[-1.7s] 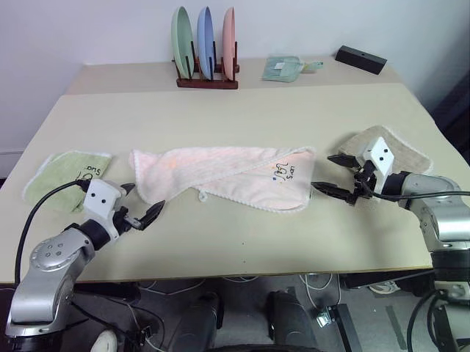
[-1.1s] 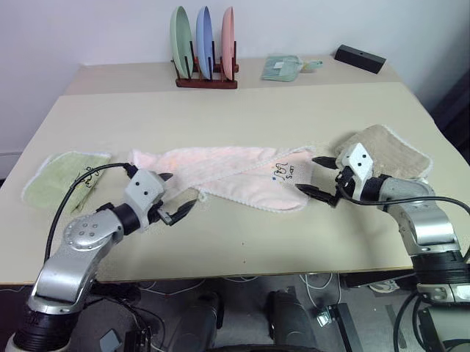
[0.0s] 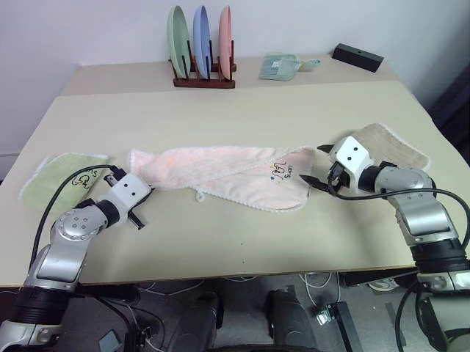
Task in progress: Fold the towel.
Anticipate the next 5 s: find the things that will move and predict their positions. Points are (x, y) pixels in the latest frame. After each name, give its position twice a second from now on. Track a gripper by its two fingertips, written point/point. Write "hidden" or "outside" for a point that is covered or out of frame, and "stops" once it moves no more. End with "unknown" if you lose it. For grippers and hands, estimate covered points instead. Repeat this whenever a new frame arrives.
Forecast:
pink towel: (224, 173) (216, 134) (208, 94) (195, 57) (207, 121) (218, 184) (217, 181) stops
left gripper: (149, 186)/(154, 188) (125, 129)/(130, 131) (101, 72)/(106, 74) (78, 26)/(82, 28) (95, 105)/(100, 108) (112, 184)/(117, 188) (104, 164)/(123, 170) (91, 152)/(128, 161) (119, 151)/(152, 170) (220, 179)/(243, 207) (218, 180)/(241, 207)
right gripper: (316, 147)/(299, 175) (323, 96)/(311, 114) (329, 44)/(323, 54) (330, 5)/(330, 13) (321, 84)/(319, 92) (311, 164)/(308, 170) (307, 146)/(302, 158) (307, 136)/(300, 153) (321, 148)/(306, 170) (298, 187)/(301, 193) (308, 174)/(311, 180)

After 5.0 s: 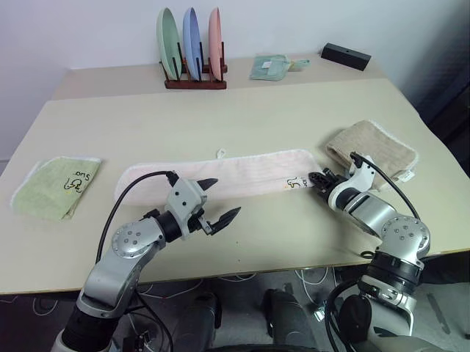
pink towel: (219, 178) (224, 178) (226, 179) (222, 180) (220, 180) (220, 181) (221, 181) (197, 178) (182, 176) (207, 179) (210, 180)
left gripper: (218, 180)/(241, 207) (218, 178)/(240, 205) (216, 178)/(239, 204) (209, 178)/(234, 202) (181, 186)/(210, 198) (148, 213)/(178, 206) (155, 200)/(161, 193) (126, 176)/(126, 170) (129, 162)/(132, 159) (214, 176)/(221, 177) (212, 168)/(221, 172)
right gripper: (308, 174)/(311, 180) (276, 174)/(276, 178) (255, 174)/(249, 186) (255, 168)/(244, 189) (262, 147)/(258, 153) (254, 145)/(244, 171) (237, 160)/(229, 194) (233, 168)/(226, 205) (238, 171)/(230, 208) (242, 173)/(234, 208) (237, 162)/(231, 185)

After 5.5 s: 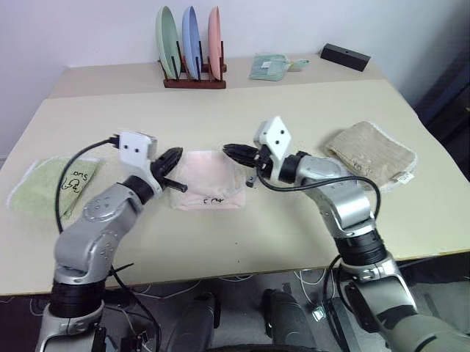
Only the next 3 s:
pink towel: (208, 180) (207, 183) (209, 183) (218, 182) (155, 158) (44, 148) (43, 185)
left gripper: (178, 148)/(183, 149) (175, 177)/(188, 177) (156, 179)/(181, 173) (189, 197)/(204, 184) (144, 178)/(144, 168) (38, 165)/(35, 159) (34, 202)/(32, 195)
right gripper: (224, 146)/(222, 150) (227, 174)/(220, 189) (235, 164)/(222, 197) (234, 177)/(224, 215) (239, 182)/(229, 220) (239, 180)/(231, 217) (239, 180)/(232, 217)

